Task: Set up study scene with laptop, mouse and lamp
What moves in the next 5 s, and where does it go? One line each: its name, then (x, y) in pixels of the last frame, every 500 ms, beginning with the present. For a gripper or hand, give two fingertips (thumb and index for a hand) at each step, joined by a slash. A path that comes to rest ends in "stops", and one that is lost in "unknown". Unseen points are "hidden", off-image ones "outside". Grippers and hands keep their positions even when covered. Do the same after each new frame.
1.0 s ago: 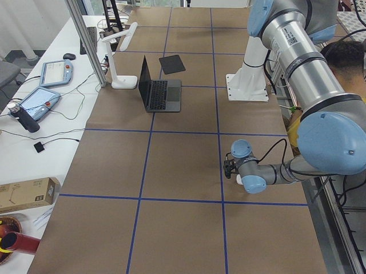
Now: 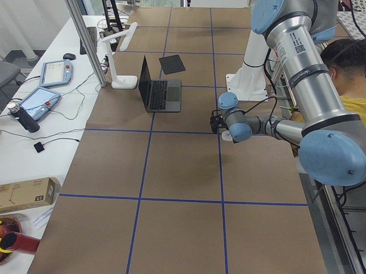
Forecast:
white computer mouse: (232, 136) (213, 107) (198, 84) (184, 62) (180, 64) (176, 66) (173, 67) (173, 67) (173, 67) hidden hidden
seated person's hand: outside (303, 96)/(301, 92) (298, 104)/(296, 104) (294, 113)/(290, 116) (294, 113)/(290, 116) (294, 113)/(290, 116) (294, 112)/(290, 116) (294, 112)/(290, 116) (294, 112)/(290, 116) (304, 106)/(300, 107) (322, 94)/(318, 92)
robot's left gripper: (236, 143)/(234, 134) (217, 113)/(215, 106) (200, 83)/(199, 77) (187, 68)/(186, 63) (179, 64)/(178, 60) (176, 67)/(174, 63) (179, 68)/(176, 63) (181, 63)/(178, 55) (183, 65)/(182, 56) (180, 87)/(183, 77) (169, 112)/(175, 102)

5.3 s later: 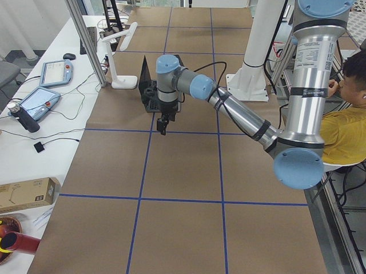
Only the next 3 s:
seated person's hand: (333, 86)/(329, 83) (300, 106)/(296, 108) (293, 109)/(290, 113) (291, 111)/(287, 114) (292, 111)/(288, 114) (293, 111)/(289, 114) (295, 108)/(291, 110)
robot's left gripper: (164, 136)/(173, 123) (177, 190)/(185, 171) (184, 206)/(190, 186) (182, 197)/(187, 177) (181, 195)/(186, 175) stops

